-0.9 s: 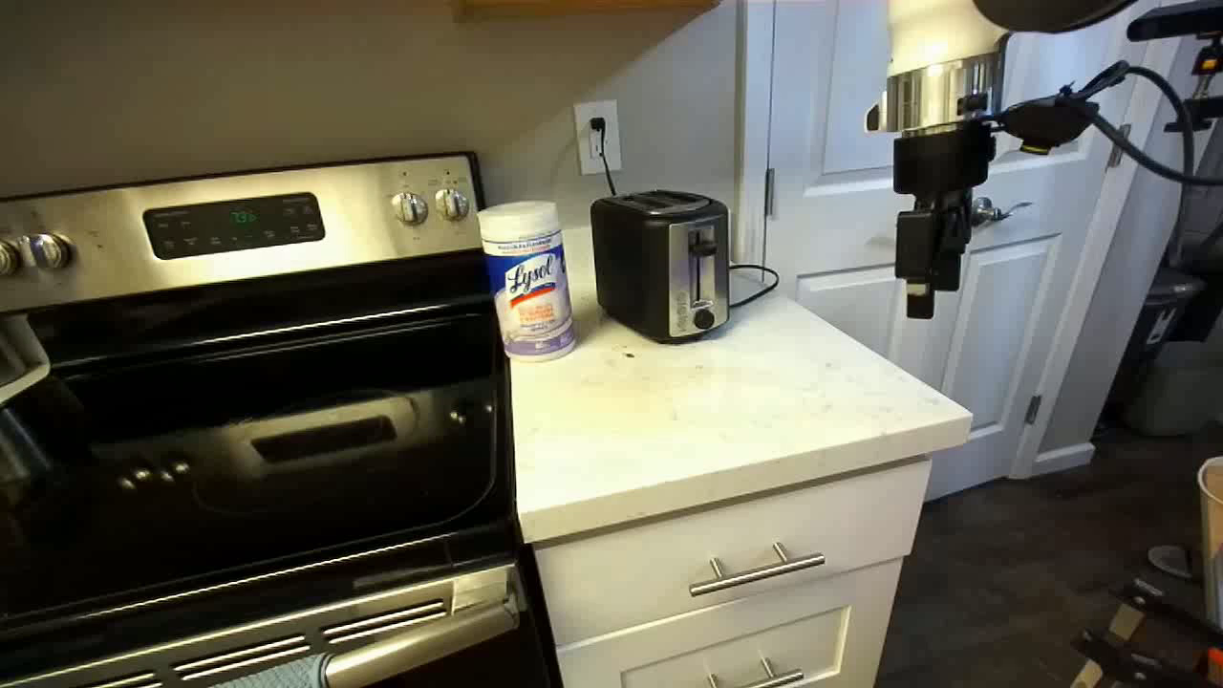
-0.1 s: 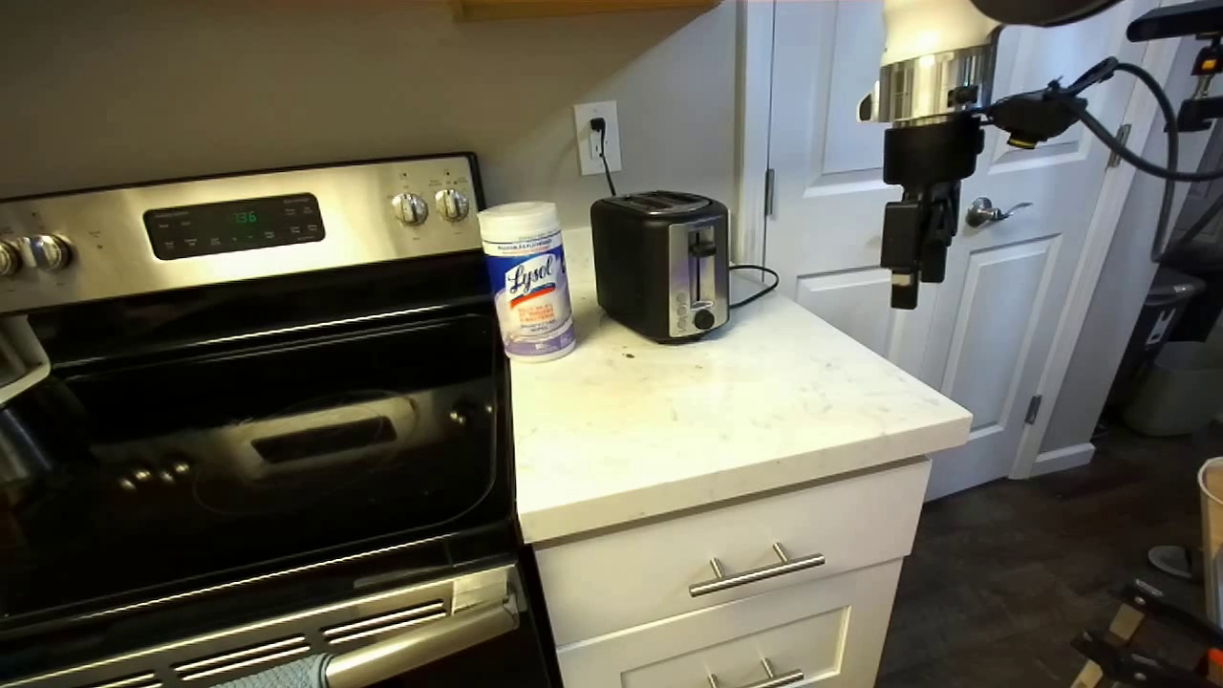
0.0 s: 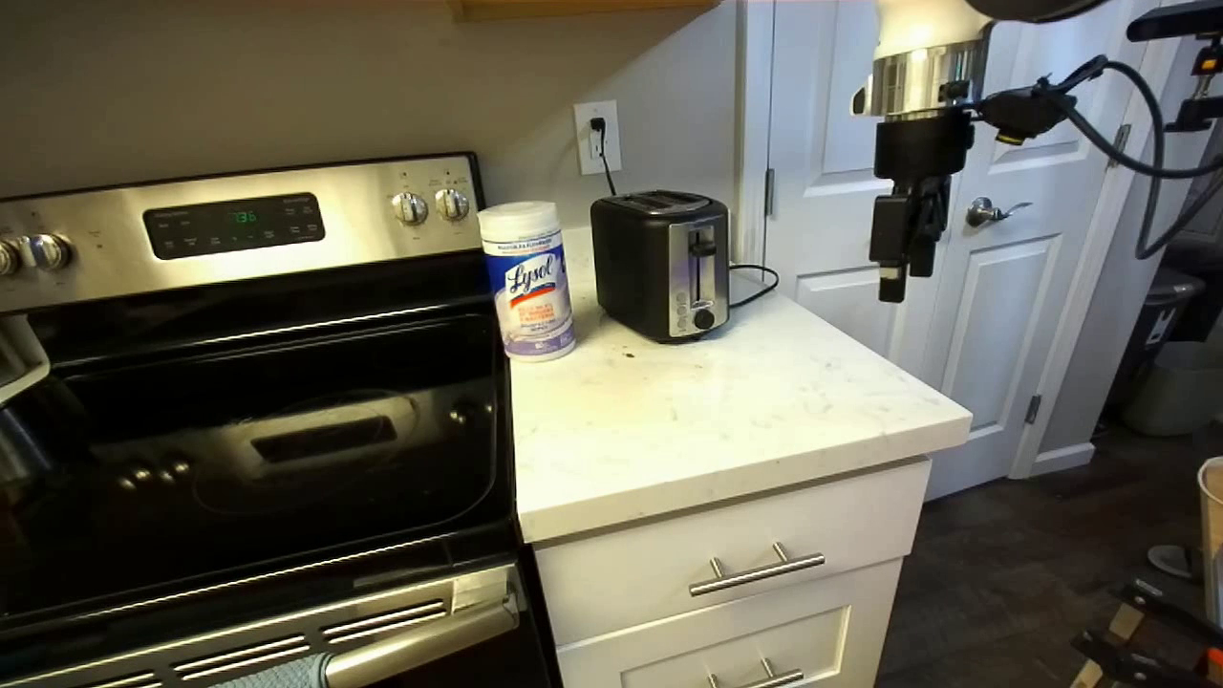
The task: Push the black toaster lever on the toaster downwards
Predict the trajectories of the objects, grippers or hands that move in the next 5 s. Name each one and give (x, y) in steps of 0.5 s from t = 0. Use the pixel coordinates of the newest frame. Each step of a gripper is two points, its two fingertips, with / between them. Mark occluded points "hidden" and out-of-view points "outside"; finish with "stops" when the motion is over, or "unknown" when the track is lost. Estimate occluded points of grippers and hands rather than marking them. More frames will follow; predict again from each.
black toaster lever: (703, 247) (703, 247) (703, 247) (703, 247) (703, 247) (703, 247) (703, 249) (703, 261) (703, 277) (702, 286) (702, 295)
black robot gripper: (890, 300)/(921, 275) (799, 263)/(834, 244) (724, 252)/(764, 239) (719, 245)/(747, 236) (713, 239)/(730, 233) (710, 234)/(717, 232) (710, 241)/(716, 239) (703, 257)/(708, 255) (699, 273)/(705, 271) (699, 282)/(704, 280) (698, 291)/(704, 289)

